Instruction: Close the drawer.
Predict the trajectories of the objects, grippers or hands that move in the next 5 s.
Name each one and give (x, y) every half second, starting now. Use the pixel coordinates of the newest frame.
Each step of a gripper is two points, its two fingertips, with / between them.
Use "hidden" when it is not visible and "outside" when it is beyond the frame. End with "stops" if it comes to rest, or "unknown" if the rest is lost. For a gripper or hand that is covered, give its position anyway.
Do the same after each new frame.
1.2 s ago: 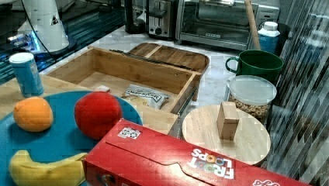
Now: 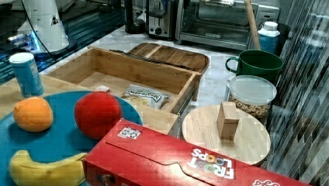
wooden drawer with black handle: (125, 86) (125, 86) (125, 86) (125, 86) (122, 89) (115, 94) (108, 100) (96, 110) (86, 118) hidden hidden
black robot gripper: outside outside outside (168, 50)/(169, 49) (160, 59)/(162, 58) (154, 67)/(156, 66) (149, 75)/(151, 73) (137, 85)/(139, 84) (125, 95)/(127, 93) (118, 100)/(121, 98) (117, 101)/(120, 99)

